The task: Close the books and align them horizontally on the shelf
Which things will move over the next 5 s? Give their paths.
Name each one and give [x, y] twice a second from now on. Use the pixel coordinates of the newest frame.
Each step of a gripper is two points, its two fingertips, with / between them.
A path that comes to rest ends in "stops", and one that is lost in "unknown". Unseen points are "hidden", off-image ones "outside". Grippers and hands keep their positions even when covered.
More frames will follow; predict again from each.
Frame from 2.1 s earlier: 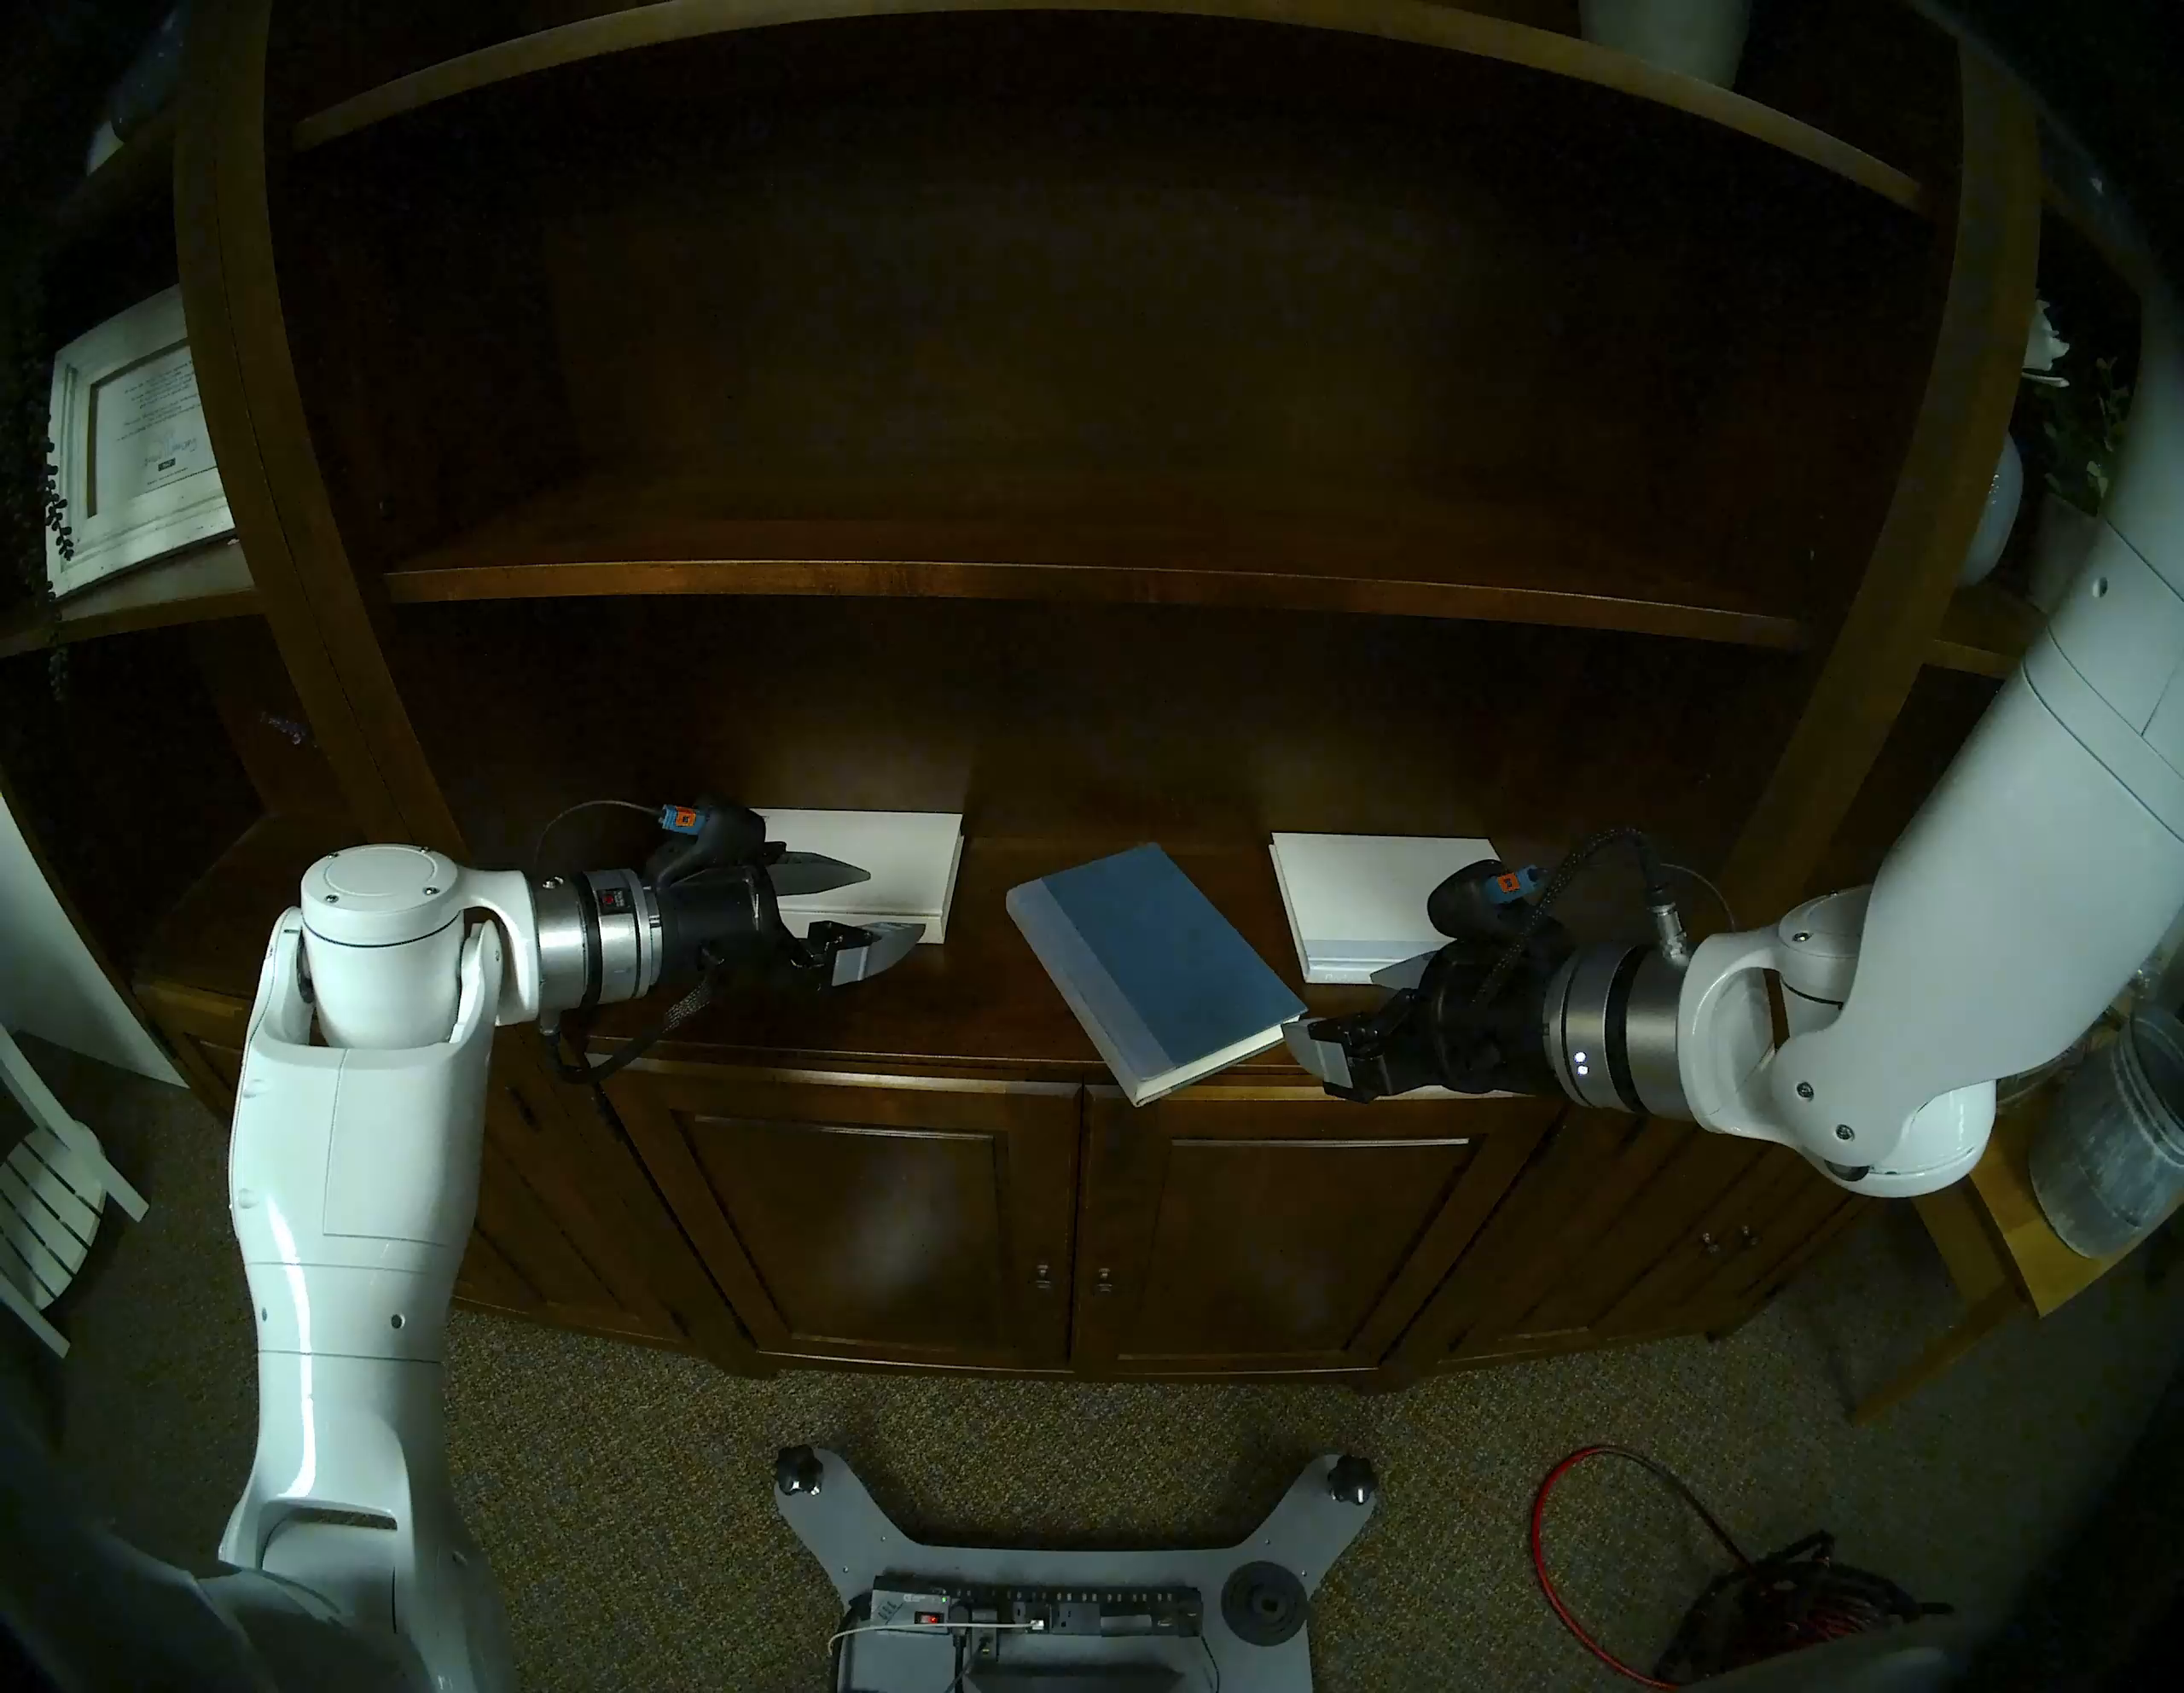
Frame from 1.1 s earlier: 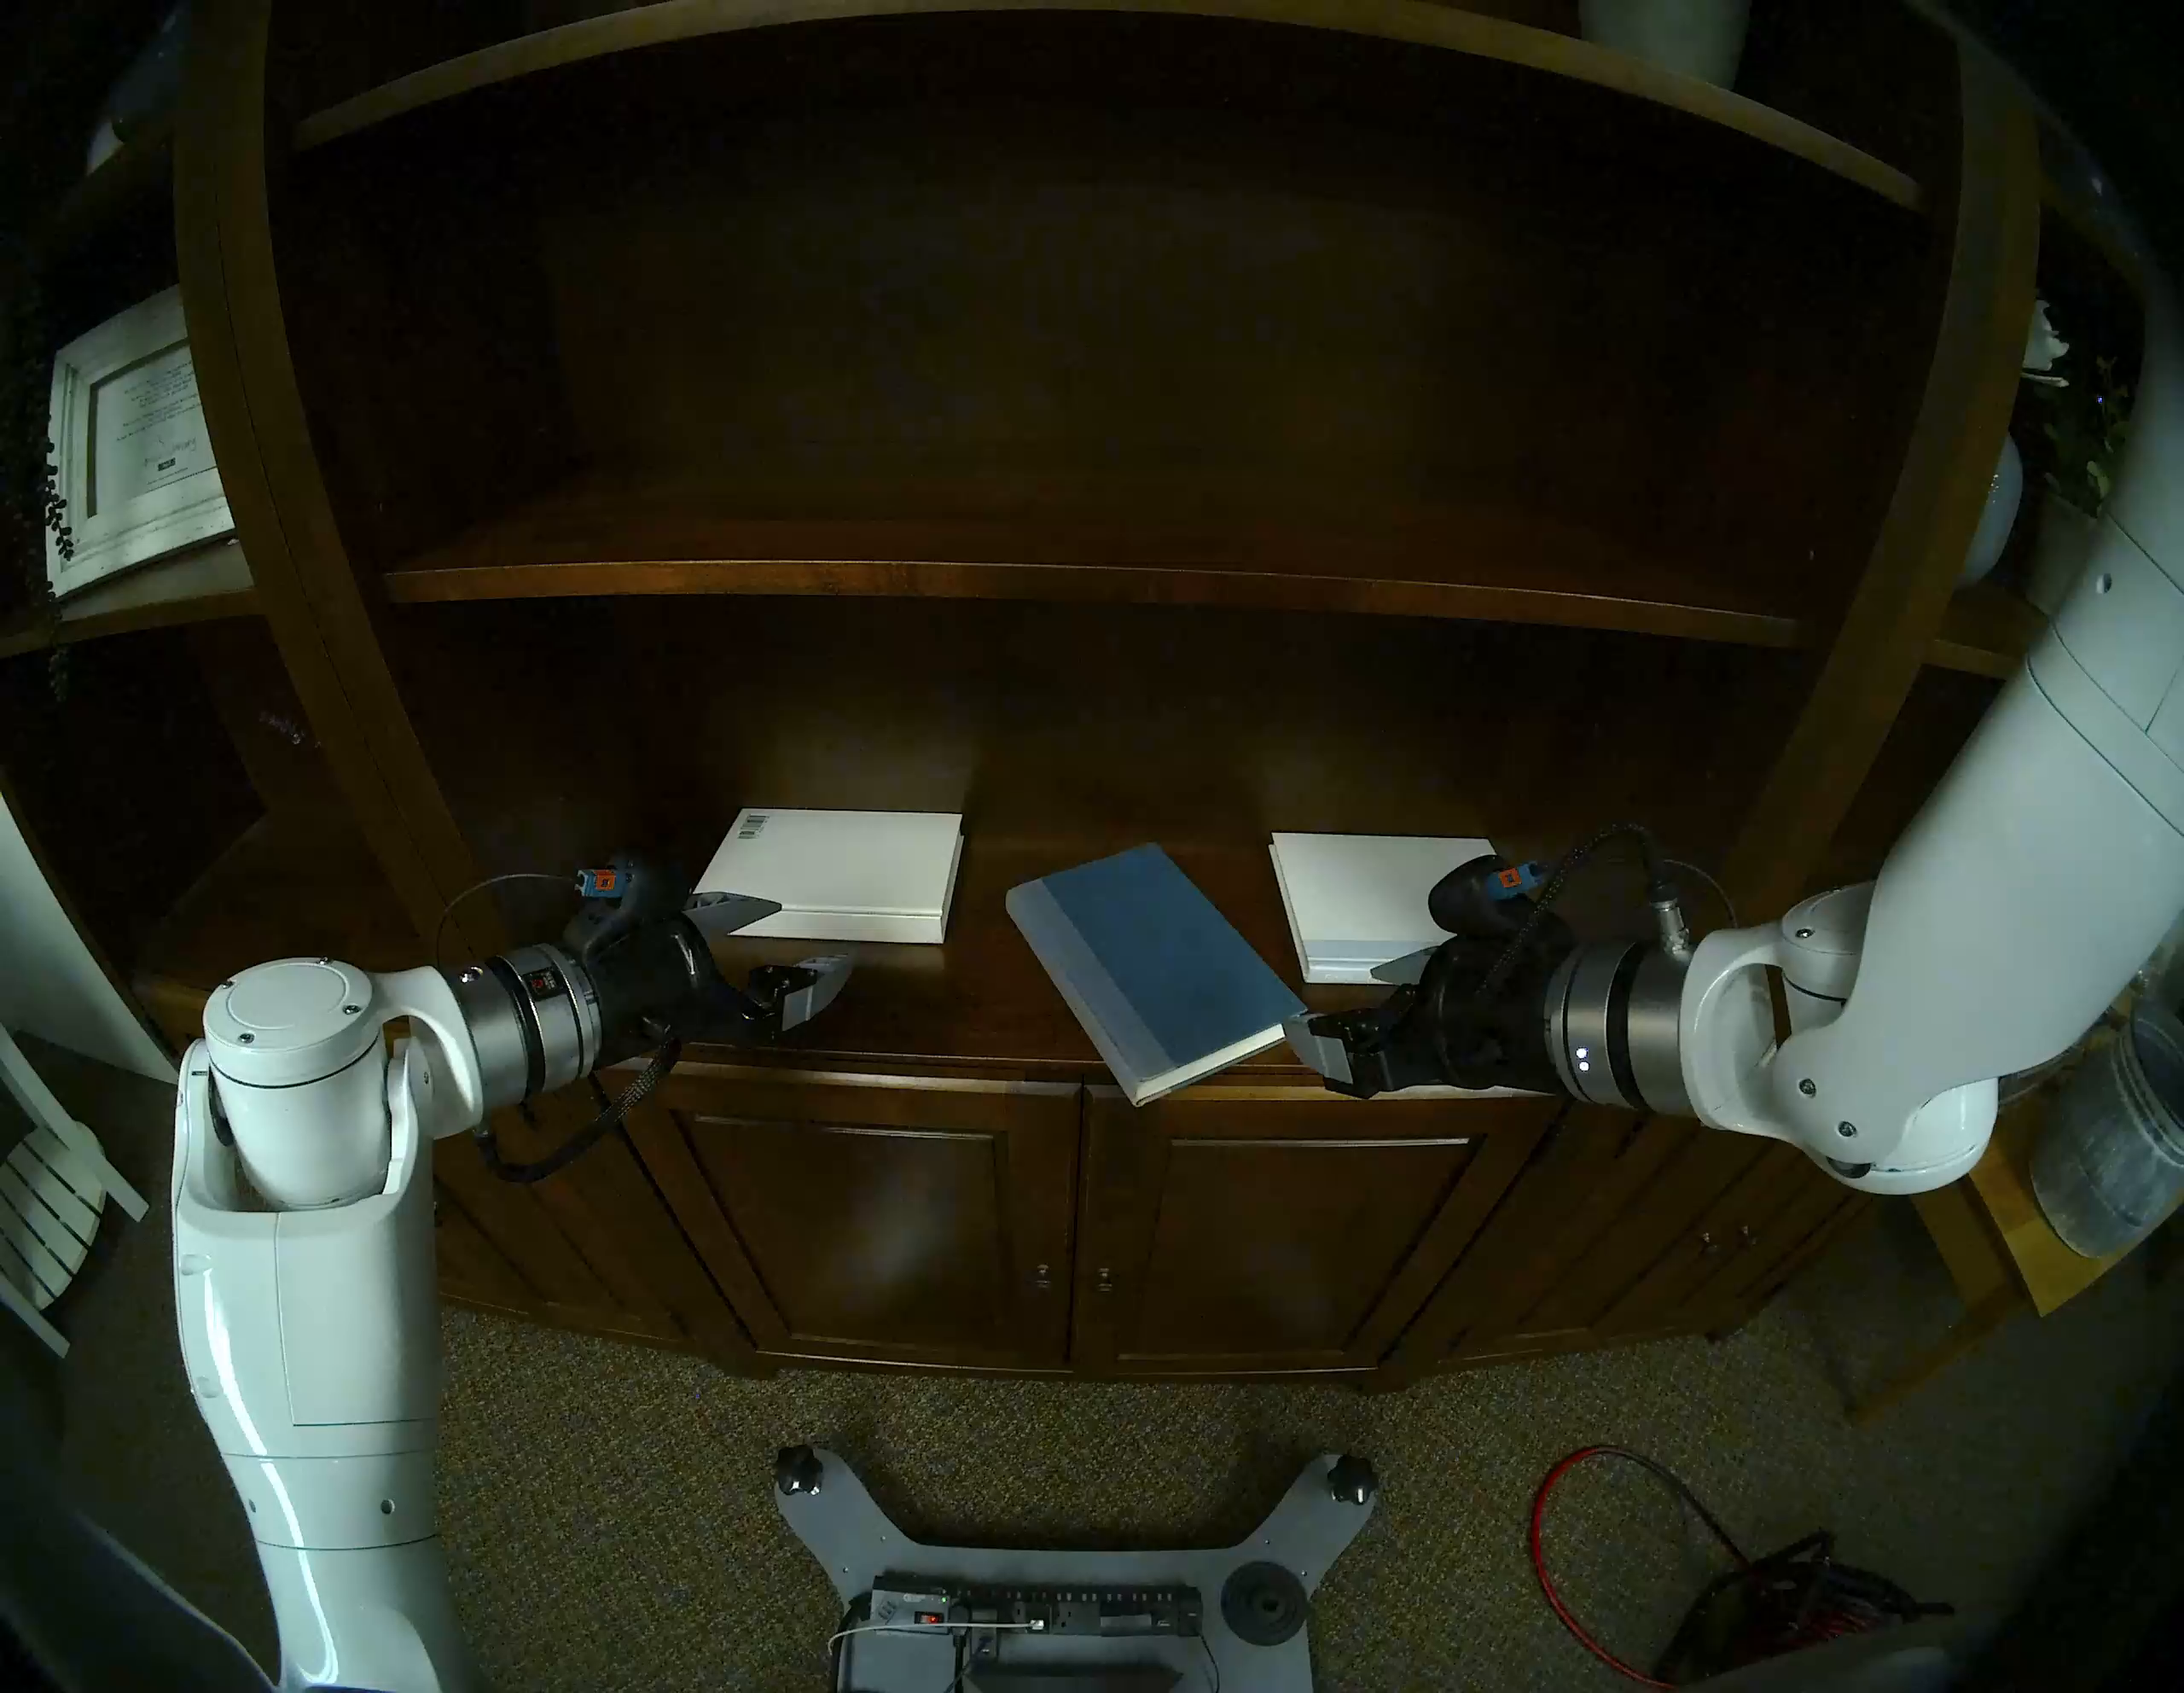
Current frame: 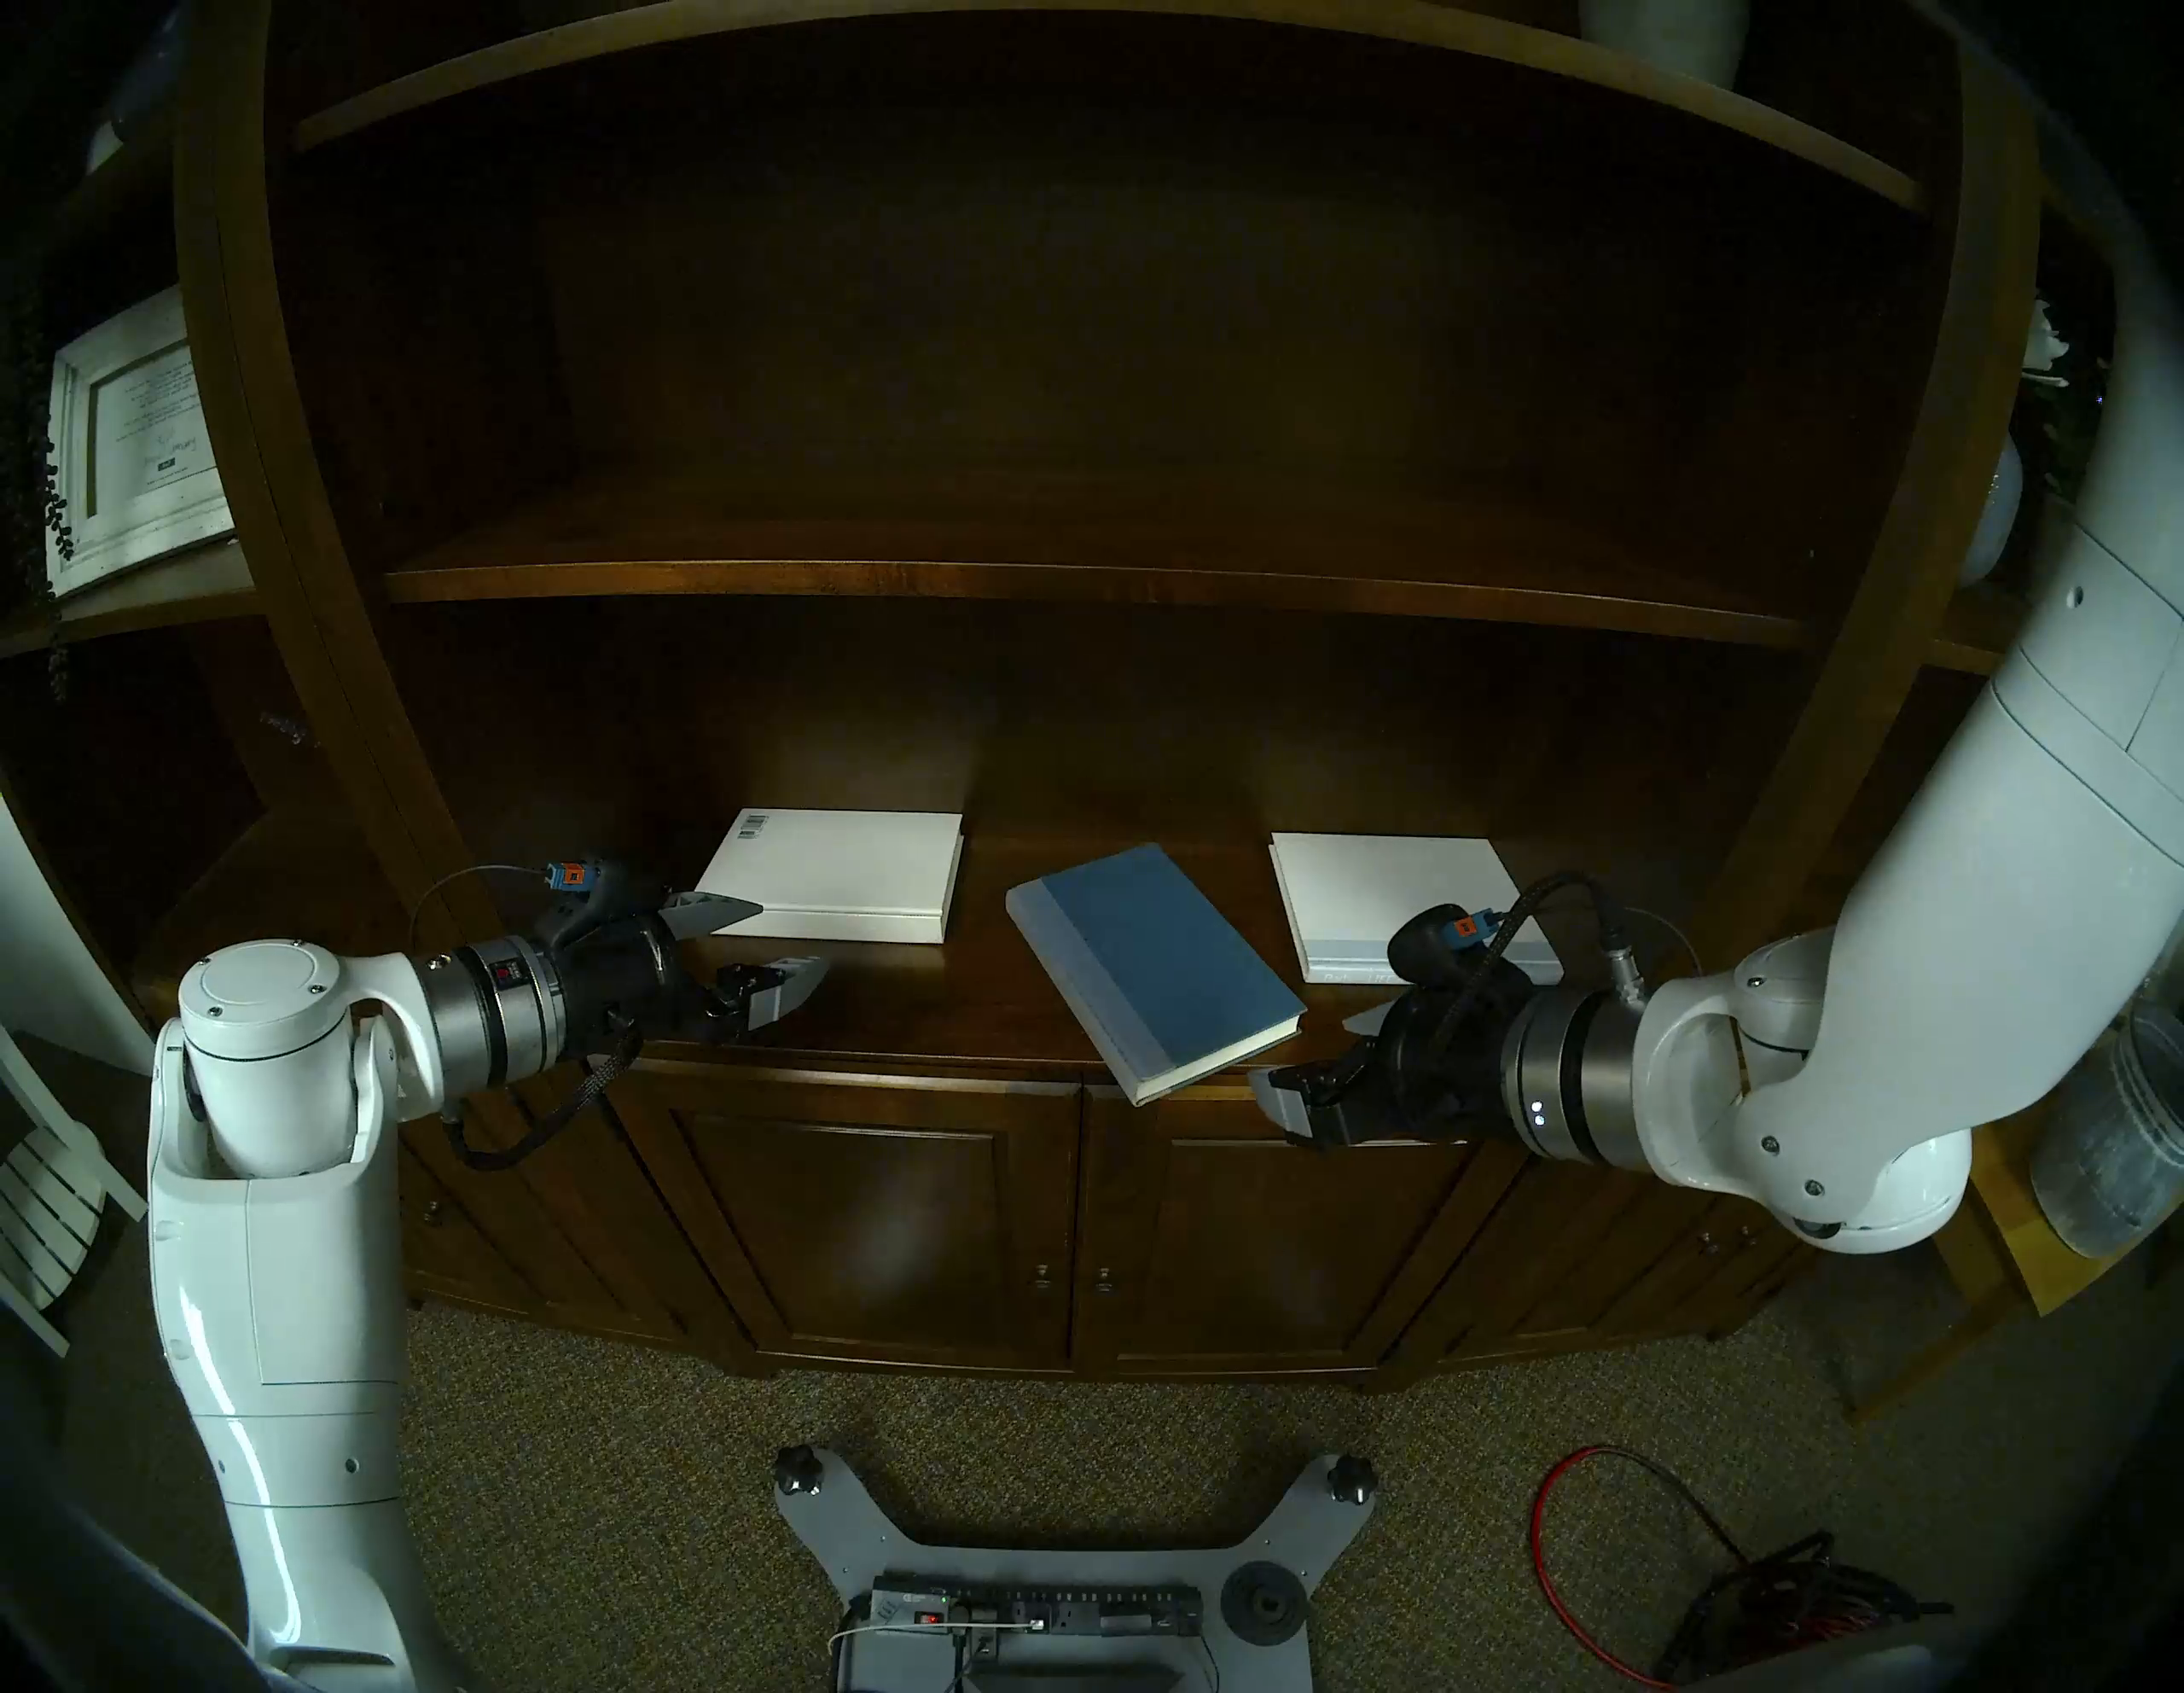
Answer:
robot's right gripper: [1386, 1032]/[1294, 1082] [1282, 1074]/[1187, 1132] [1182, 1060]/[1088, 1117] [1198, 1052]/[1106, 1108] [1264, 1010]/[1177, 1063] [1254, 995]/[1168, 1047] [1266, 1007]/[1178, 1056] [1320, 1001]/[1227, 1046] [1362, 962]/[1269, 1001] [1357, 974]/[1274, 1009] [1325, 1004]/[1250, 1040]

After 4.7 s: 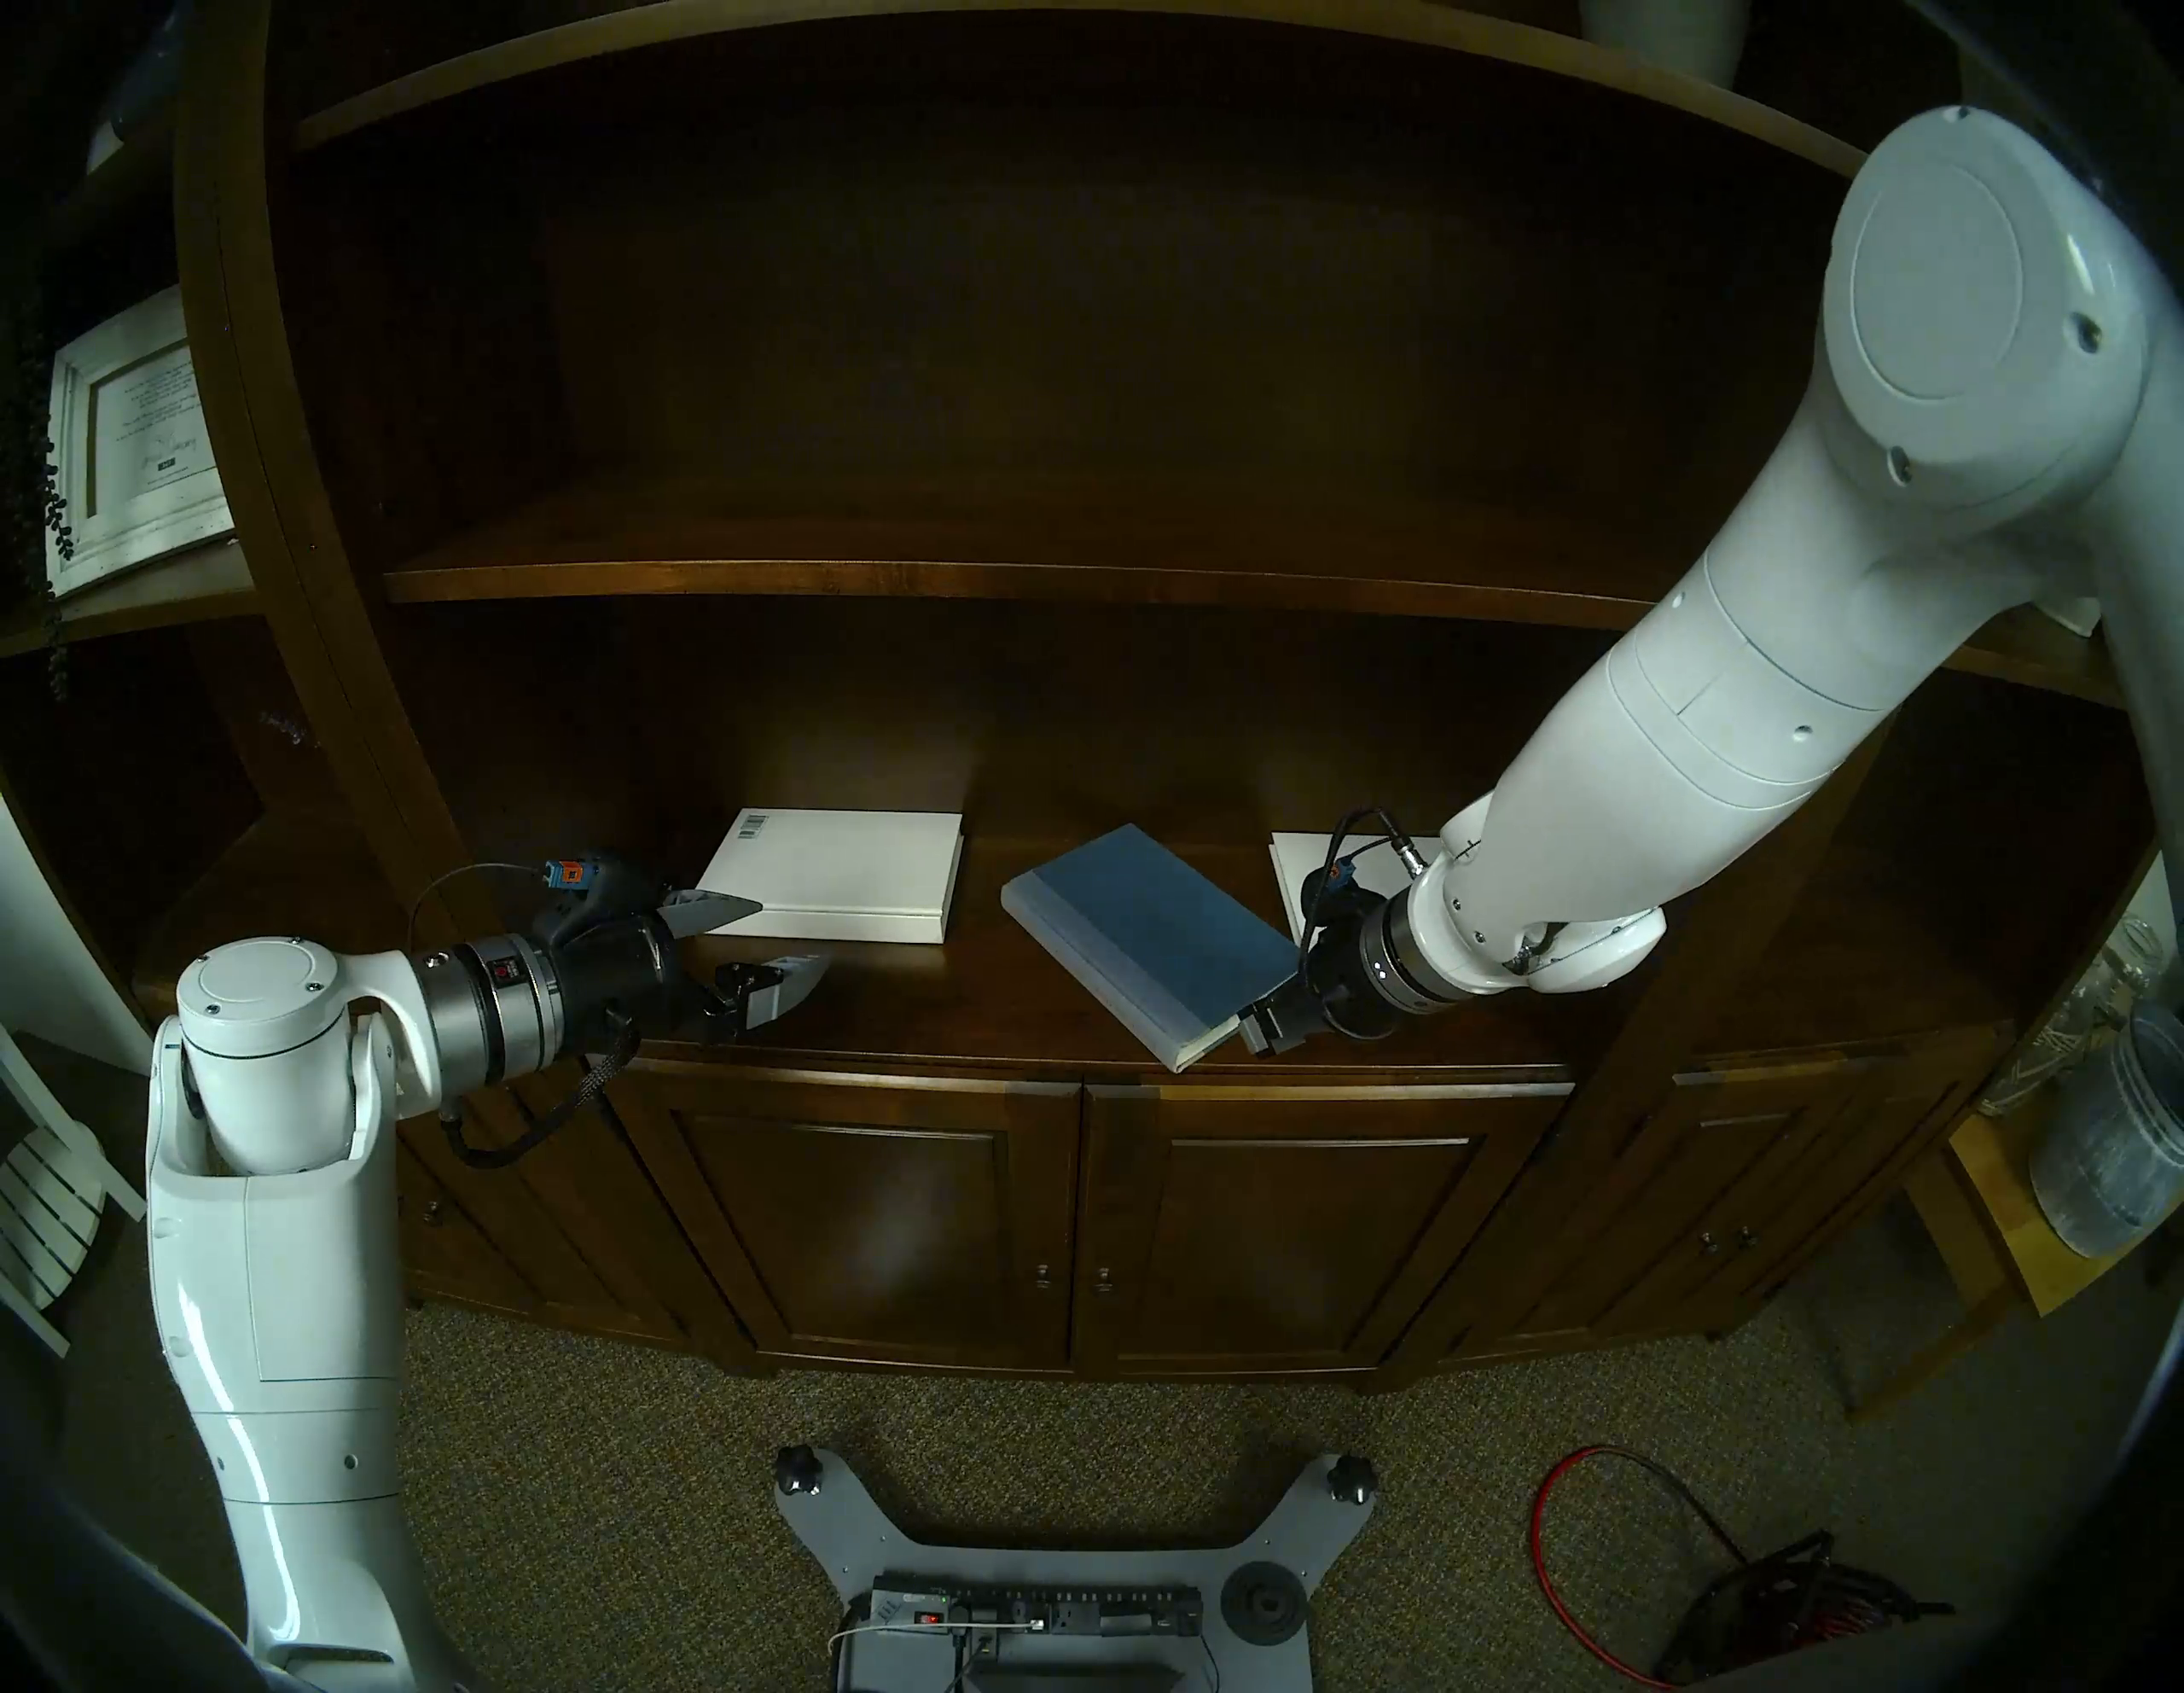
blue hardcover book: [1150, 939] [1143, 932] [1102, 922] [1092, 919] [1085, 918] [1085, 918] [1085, 918] [1080, 912] [1072, 905] [1071, 896] [1075, 887]
robot's right gripper: [1349, 992]/[1269, 1027] [1310, 991]/[1237, 1028] [1278, 957]/[1211, 1001] [1290, 953]/[1222, 1003] [1290, 993]/[1221, 1048] [1199, 953]/[1128, 1012] [1182, 915]/[1107, 971] [1134, 965]/[1133, 966] [1135, 984]/[1134, 985] [1154, 964]/[1153, 965] [1171, 951]/[1169, 952]

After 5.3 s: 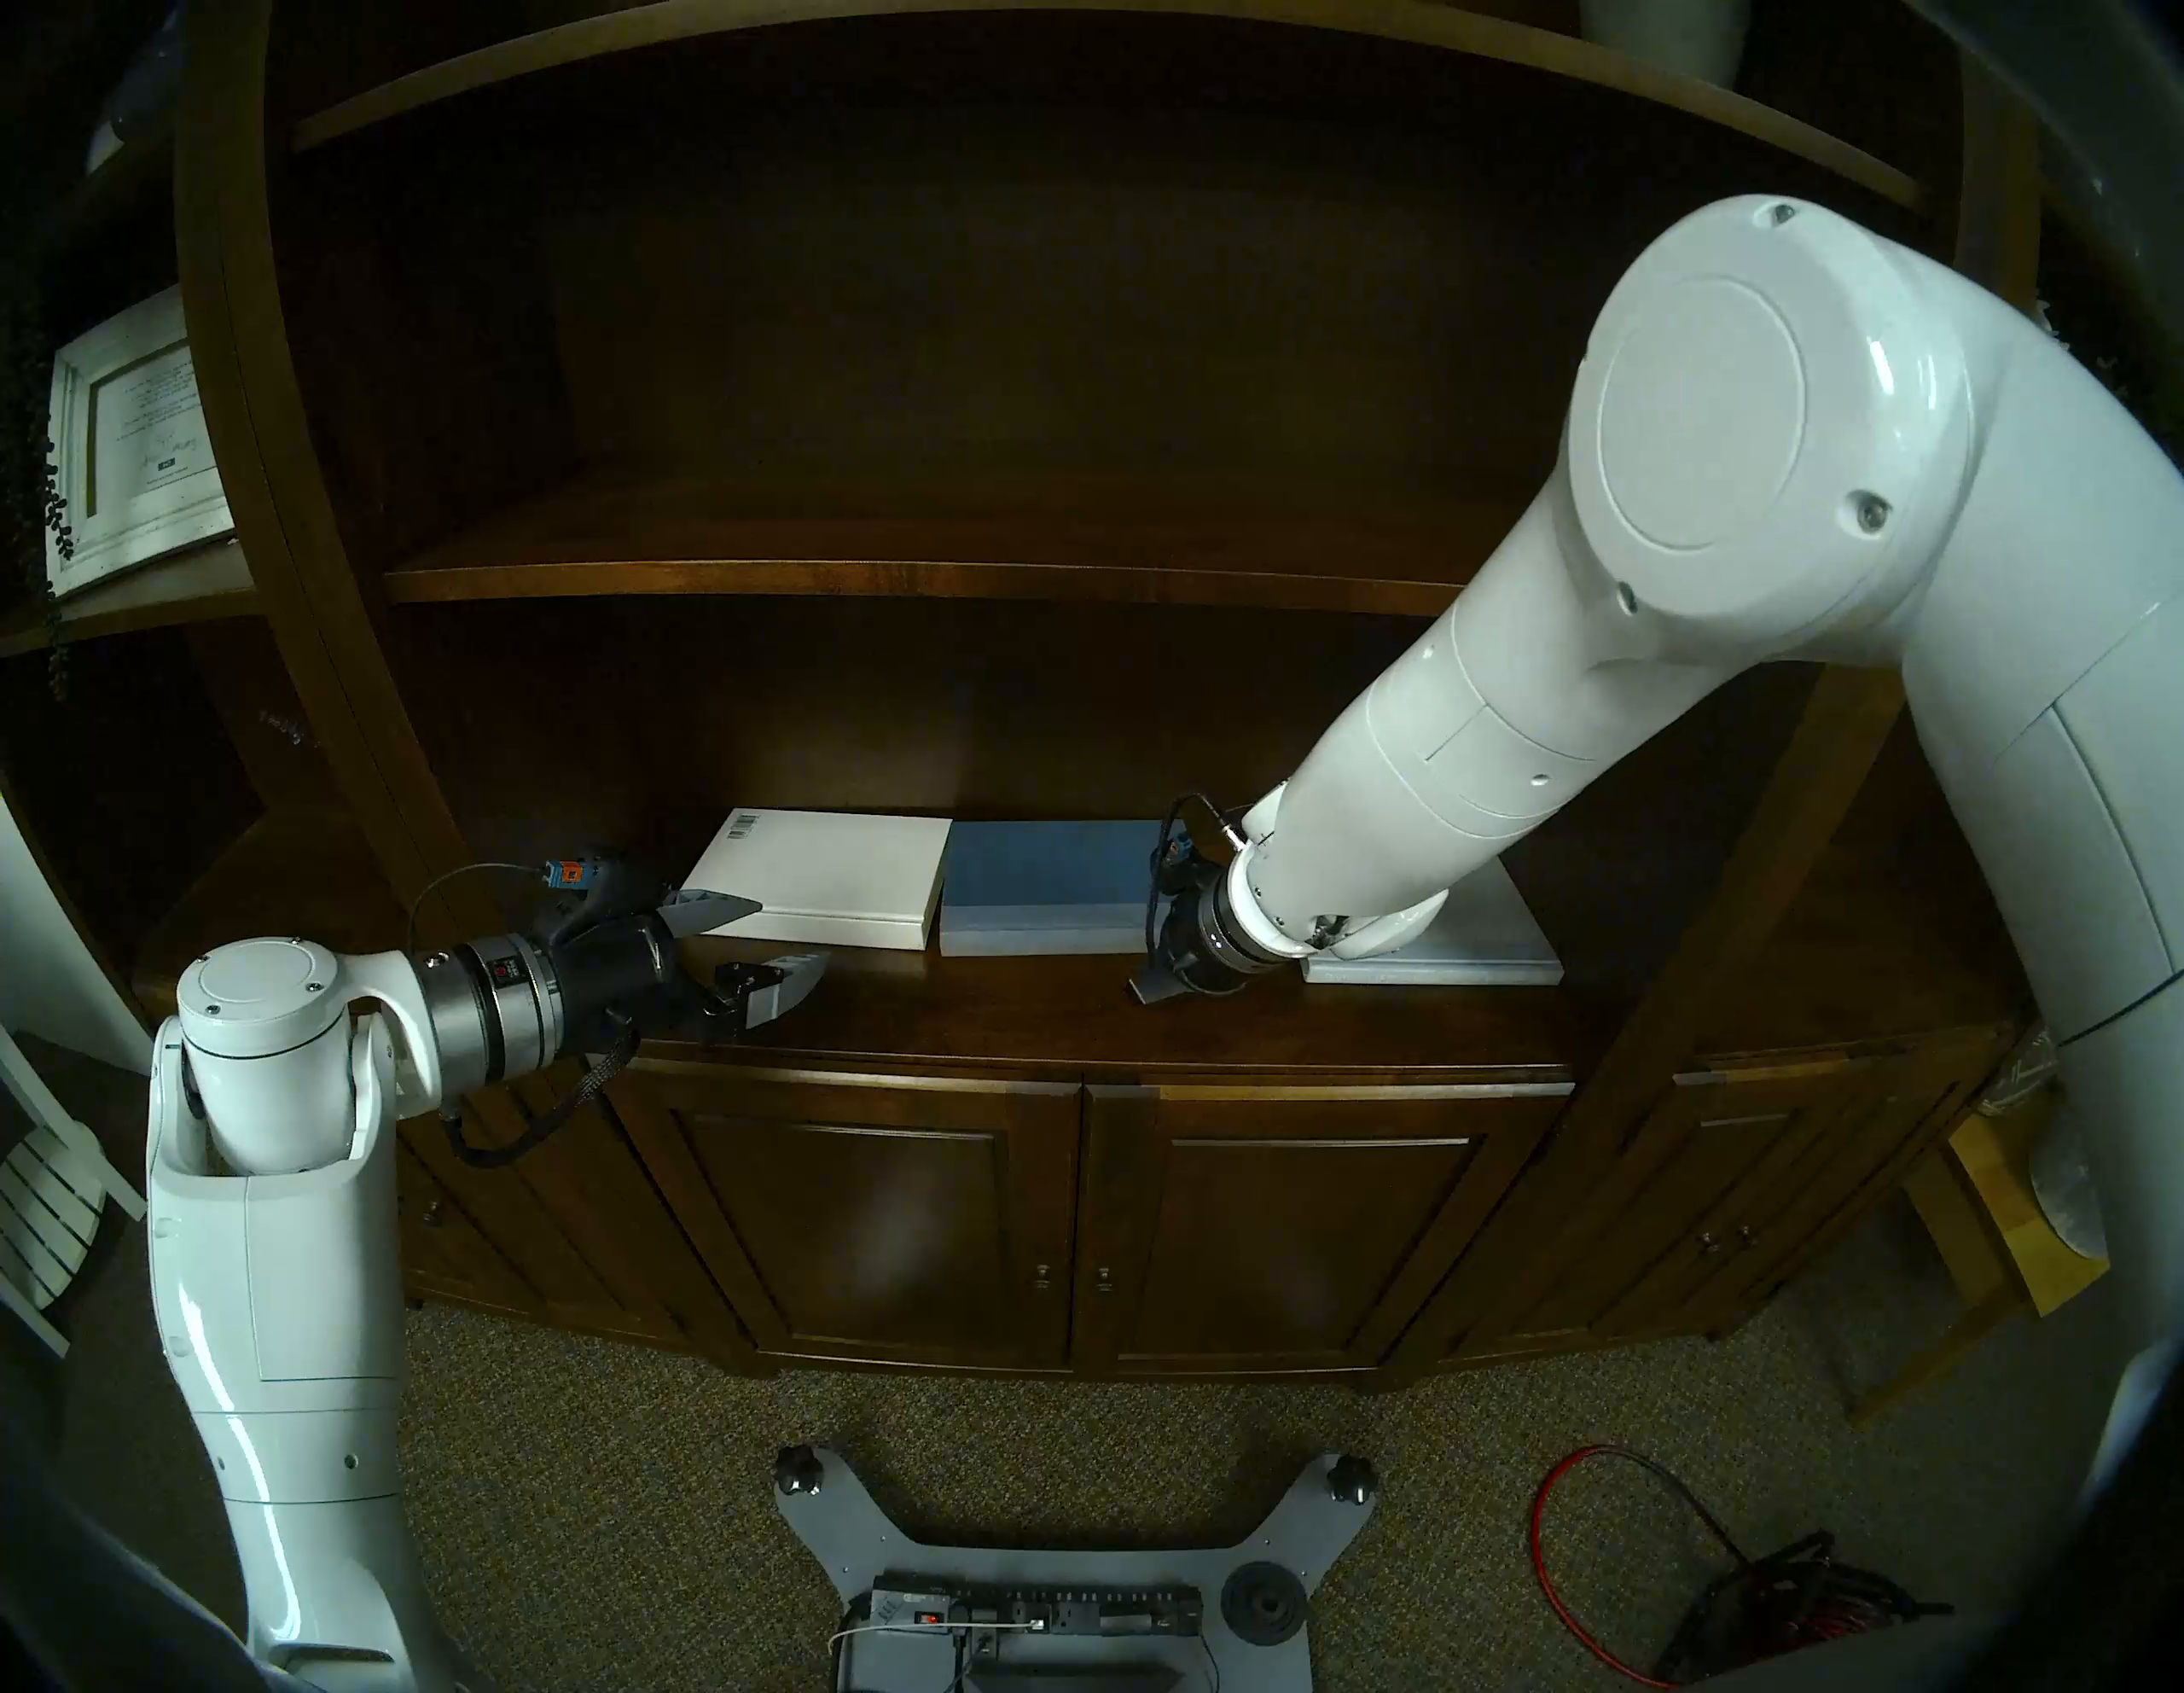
robot's right gripper: [1178, 961]/[1176, 963] [1142, 992]/[1140, 993] [1160, 945]/[1082, 984] [1139, 936]/[1057, 969] [1129, 934]/[1048, 970] [1172, 944]/[1092, 982] [1279, 1003]/[1192, 1037] [1227, 1009]/[1138, 1042] [1202, 948]/[1113, 982] [1301, 1004]/[1209, 1044] [1393, 1115]/[1294, 1161]

